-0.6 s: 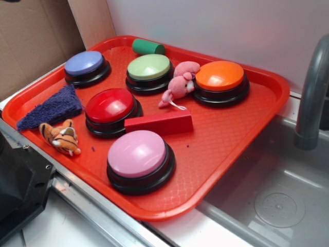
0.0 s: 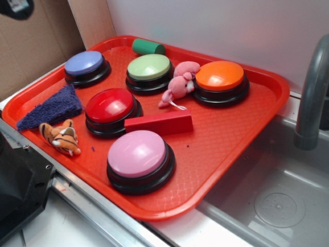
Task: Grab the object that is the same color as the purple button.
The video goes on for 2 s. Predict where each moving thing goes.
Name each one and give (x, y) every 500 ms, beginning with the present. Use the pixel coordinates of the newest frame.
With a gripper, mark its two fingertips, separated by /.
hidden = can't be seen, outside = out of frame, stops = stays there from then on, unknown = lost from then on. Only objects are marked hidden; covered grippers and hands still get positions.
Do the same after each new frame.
robot's right gripper: outside/(23, 14) (27, 42)/(53, 54) (29, 83)/(53, 96) (36, 104)/(59, 117) (45, 112)/(65, 124)

